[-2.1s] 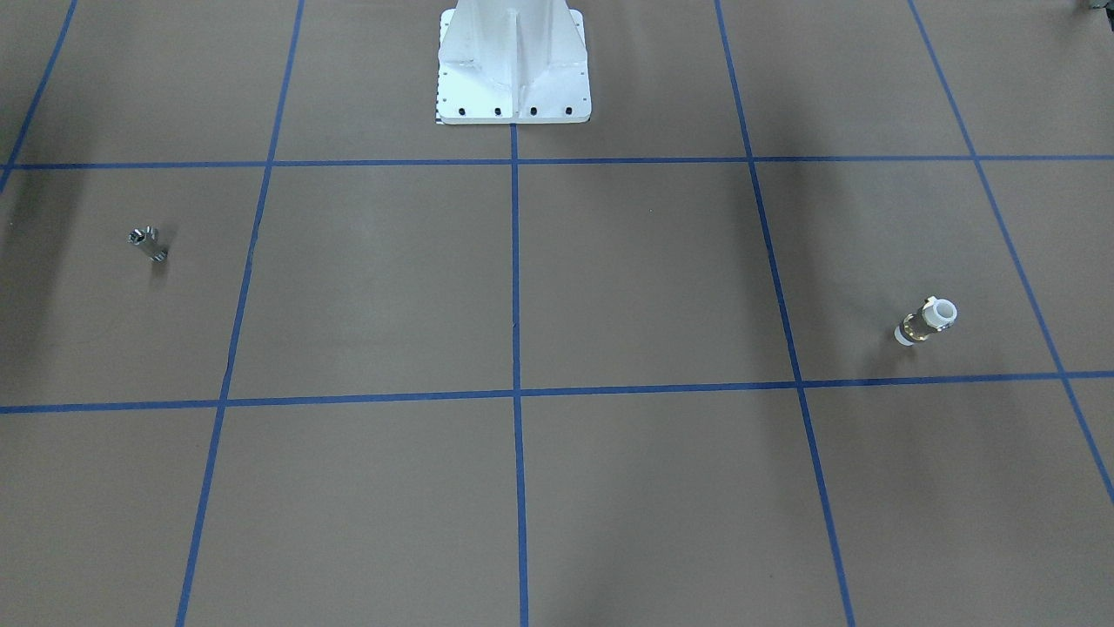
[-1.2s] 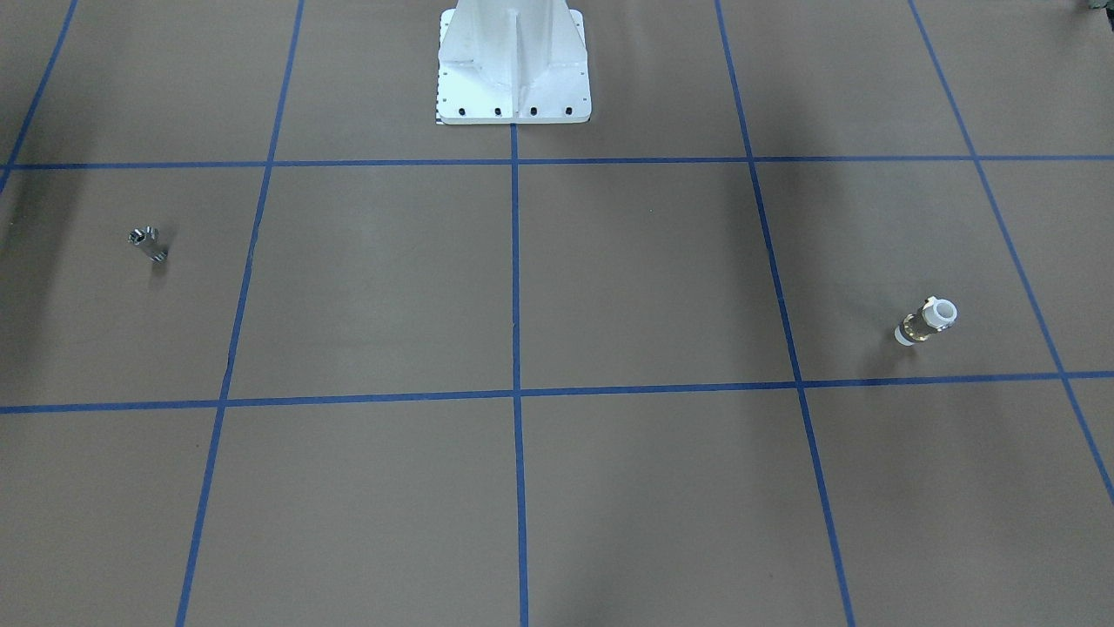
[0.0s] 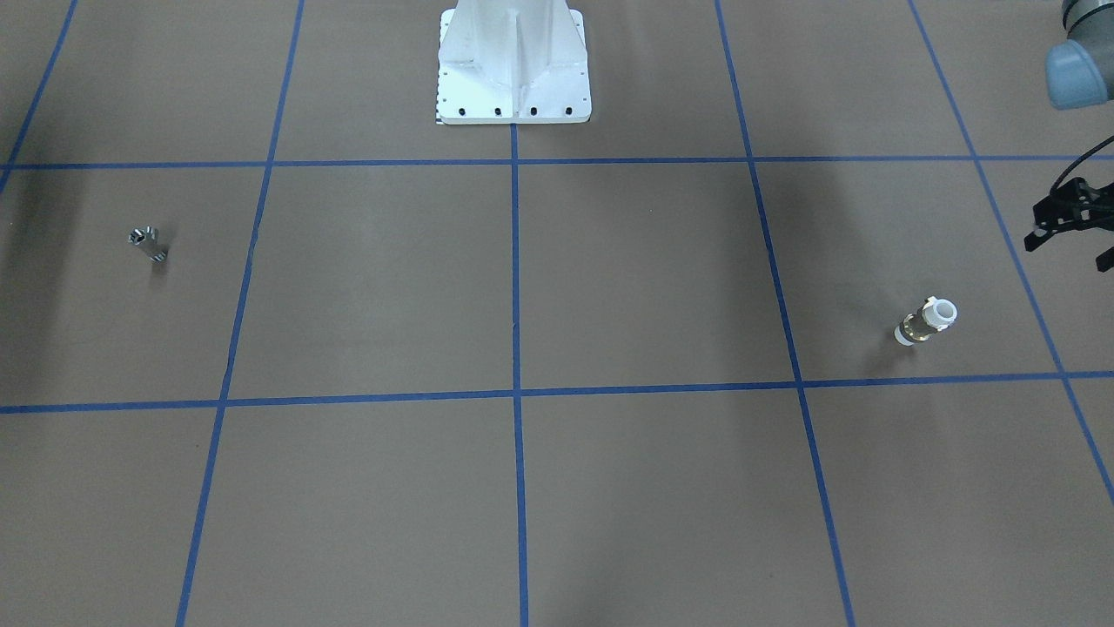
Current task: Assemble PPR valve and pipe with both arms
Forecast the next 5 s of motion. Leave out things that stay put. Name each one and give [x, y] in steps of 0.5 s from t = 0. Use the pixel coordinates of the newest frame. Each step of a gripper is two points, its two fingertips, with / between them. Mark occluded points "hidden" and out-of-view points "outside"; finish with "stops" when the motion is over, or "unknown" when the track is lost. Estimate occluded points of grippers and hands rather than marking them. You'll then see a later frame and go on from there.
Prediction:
white and brass PPR valve: [926, 320] [926, 320] [926, 320] [926, 320] [926, 320] [919, 317] [879, 314] [778, 306] [631, 291] [558, 288] [520, 292]
robot's left gripper: [1100, 267]/[1032, 247] [992, 286]/[932, 268] [968, 321]/[908, 305] [958, 327]/[902, 312] [951, 327]/[908, 316] [939, 325]/[910, 317] [916, 316]/[885, 308] [791, 303]/[762, 299] [643, 282]/[614, 283] [542, 288]/[512, 292] [526, 291]/[497, 296]

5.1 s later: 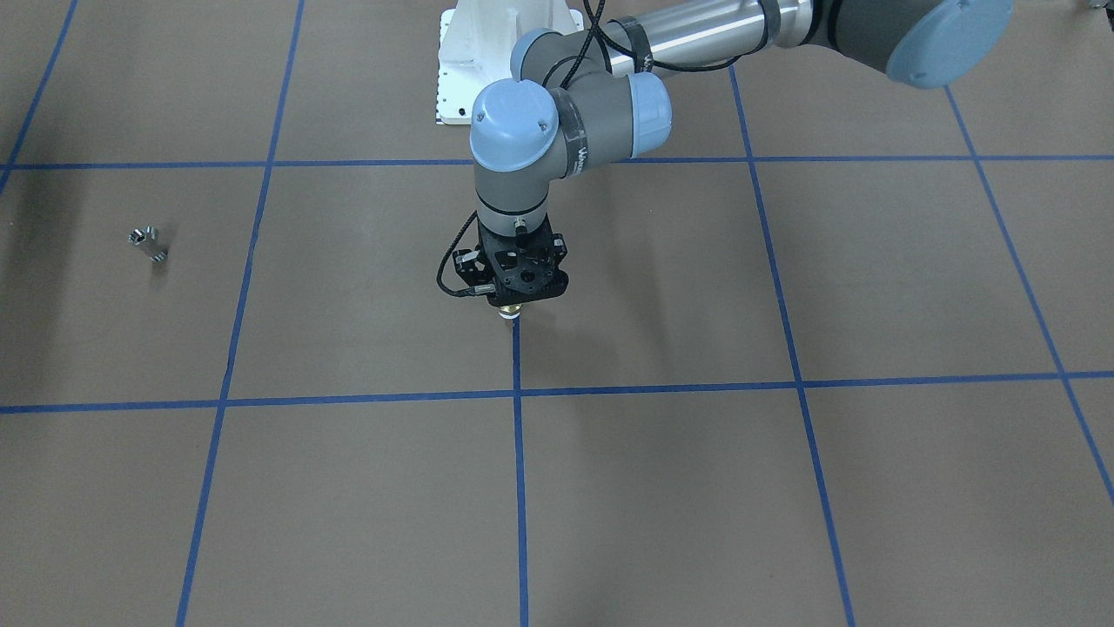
small metal pipe fitting: [148, 242] [148, 242] [148, 242] [148, 242] [148, 242] [148, 242] [148, 242] [148, 242] [148, 242] [157, 243] [227, 252]
robot's left gripper: [527, 291]/[497, 296] [531, 293]/[502, 297] [532, 295]/[502, 298] [536, 293]/[493, 296] [568, 269]/[502, 269] [693, 224]/[626, 212] [832, 236]/[764, 215] [863, 238]/[794, 216] stops
robot's right gripper: outside outside outside outside outside outside [74, 255]/[2, 256] [135, 244]/[69, 244] [164, 245]/[101, 247] [156, 251]/[126, 252] [165, 251]/[146, 253]

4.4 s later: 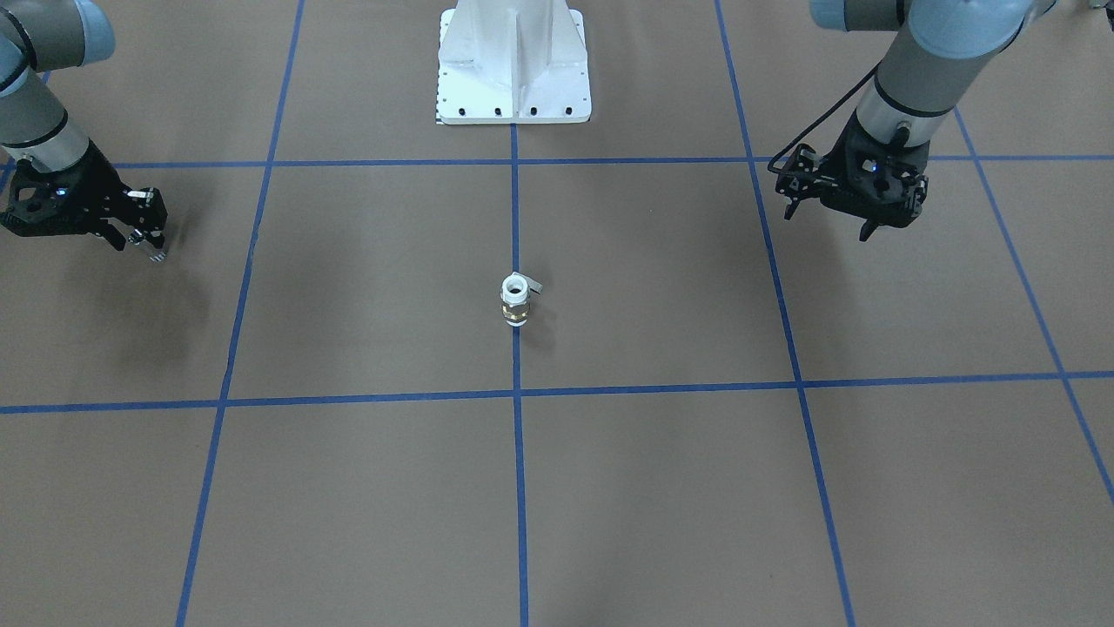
small metal pipe fitting: [148, 242] [218, 251] [287, 259] [357, 268] [462, 280] [490, 277] [504, 271] [514, 267] stops
robot's left gripper: [860, 237]/[791, 217] [858, 236]/[789, 217] [872, 236]/[804, 219] [885, 235]/[818, 219] stops
robot's right gripper: [158, 250]/[121, 252] [160, 250]/[142, 252] [229, 279]/[210, 281] [367, 283]/[347, 282] [475, 299]/[455, 295] [512, 285]/[492, 279] [522, 279]/[502, 274] [522, 281]/[503, 276] stops

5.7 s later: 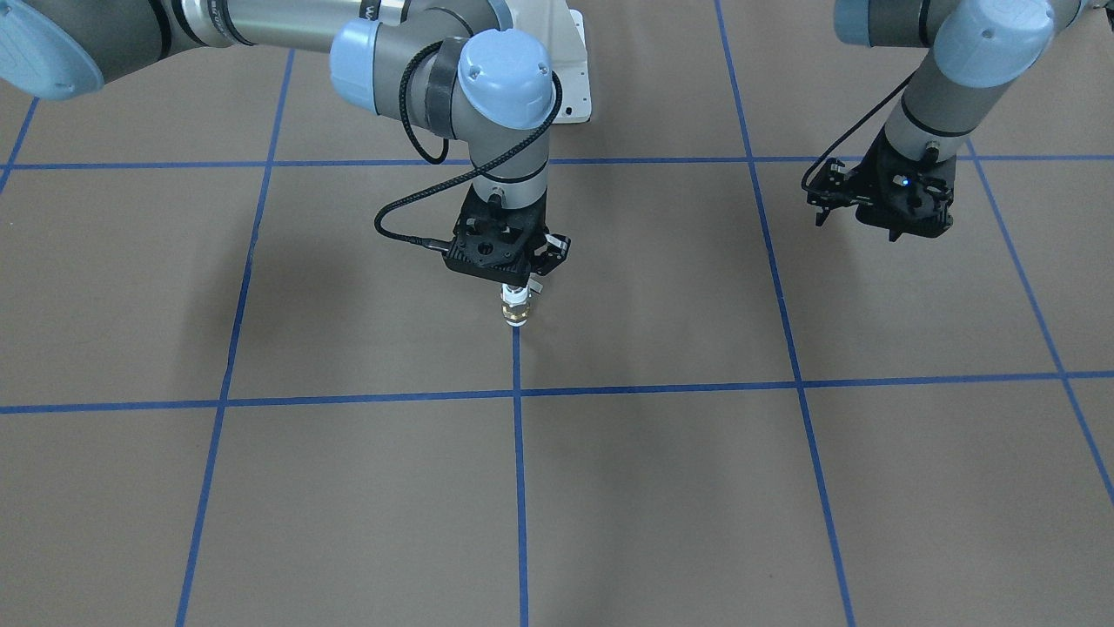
robot's left gripper: [890, 237]/[823, 223] [890, 237]/[823, 223] [890, 238]/[823, 223] [889, 237]/[822, 223] [908, 239]/[839, 225] [1052, 245]/[976, 229] outside outside outside outside outside
robot's right gripper: [523, 294]/[504, 289] [526, 295]/[497, 288] [534, 296]/[489, 284] [538, 294]/[486, 282] [530, 301]/[460, 288] [386, 313]/[309, 309] [187, 329]/[100, 335] outside outside outside outside

